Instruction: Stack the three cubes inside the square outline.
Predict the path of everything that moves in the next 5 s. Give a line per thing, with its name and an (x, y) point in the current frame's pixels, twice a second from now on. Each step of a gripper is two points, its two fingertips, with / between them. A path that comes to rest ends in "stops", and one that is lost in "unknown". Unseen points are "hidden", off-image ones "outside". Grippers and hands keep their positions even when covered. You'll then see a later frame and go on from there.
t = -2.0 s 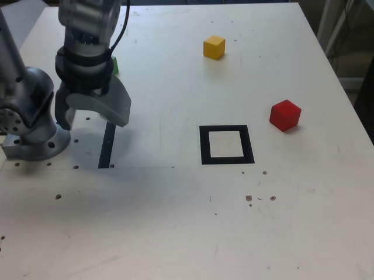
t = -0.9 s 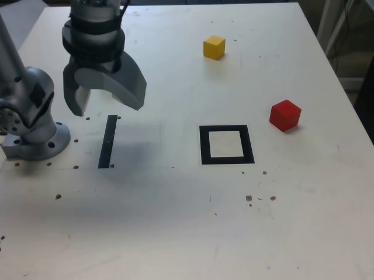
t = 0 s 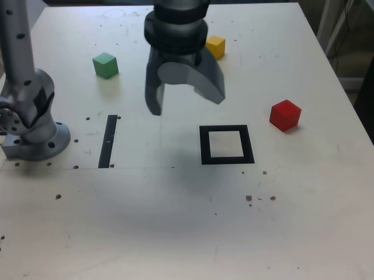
red cube: (285, 116) (285, 116) (285, 116) (285, 116) (285, 116) (284, 115) (279, 114) (274, 110) (272, 99) (239, 110) (223, 121)
gripper: (217, 115)/(162, 108) (265, 105)/(211, 91) (290, 110)/(242, 83) (301, 124)/(261, 93) (303, 134)/(267, 104) (302, 136)/(271, 112) (287, 127)/(268, 112) (281, 120)/(270, 111) (279, 109)/(267, 101) (239, 111)/(226, 107) (225, 128)/(212, 125)

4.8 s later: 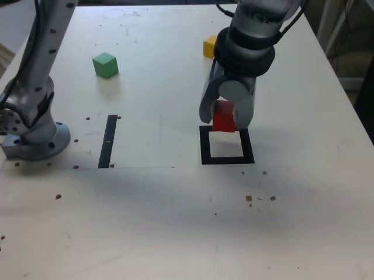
red cube: (224, 116) (220, 128) (223, 134) (223, 138) stops
gripper: (229, 123)/(216, 119) (225, 135)/(210, 130) (228, 140)/(212, 135) (237, 145)/(215, 139) (254, 152)/(208, 135) (249, 121)/(200, 103) (227, 69)/(183, 48) (220, 46)/(183, 24) (226, 51)/(192, 31) (229, 67)/(198, 51) (229, 64)/(206, 52)

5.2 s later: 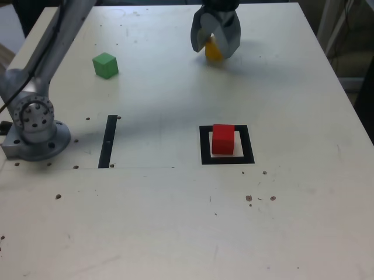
yellow cube: (216, 48) (218, 48) (214, 61) (211, 73) (207, 86) (211, 99) (215, 112) (219, 123) stops
gripper: (223, 62)/(207, 54) (214, 56)/(212, 55) (209, 57)/(209, 56) (203, 45)/(203, 45) (197, 96)/(197, 96) (204, 120)/(204, 120) (207, 133)/(207, 133) (209, 137)/(209, 137) (224, 140)/(217, 139) (234, 140)/(214, 138) (256, 139)/(203, 131)

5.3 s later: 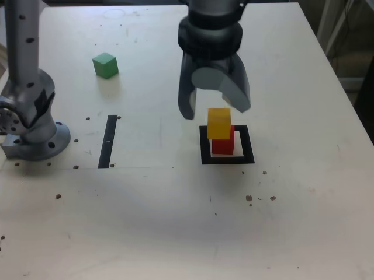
green cube: (106, 65) (106, 65) (106, 65) (106, 65) (106, 65) (107, 65) (110, 63) (116, 59) (144, 44) (177, 46) (205, 72)
gripper: (252, 119)/(196, 114) (209, 84)/(159, 76) (163, 59)/(120, 58) (126, 50)/(92, 59) (122, 63)/(91, 68) (121, 68)/(99, 72) (107, 67)/(98, 68) (112, 65)/(108, 66) (136, 46)/(133, 46) (177, 45)/(174, 45) (204, 81)/(200, 80)

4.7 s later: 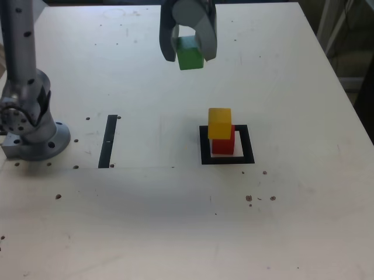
green cube: (190, 53) (216, 85) (215, 98) (221, 103) (221, 105) (220, 106) stops
gripper: (184, 56)/(181, 55) (211, 88)/(207, 88) (209, 102)/(205, 101) (218, 105)/(213, 104) (222, 109)/(212, 107) (228, 114)/(207, 108) (245, 115)/(207, 106) (259, 115)/(206, 103) (249, 89)/(192, 80) (167, 85)/(109, 72) (119, 113)/(65, 96)

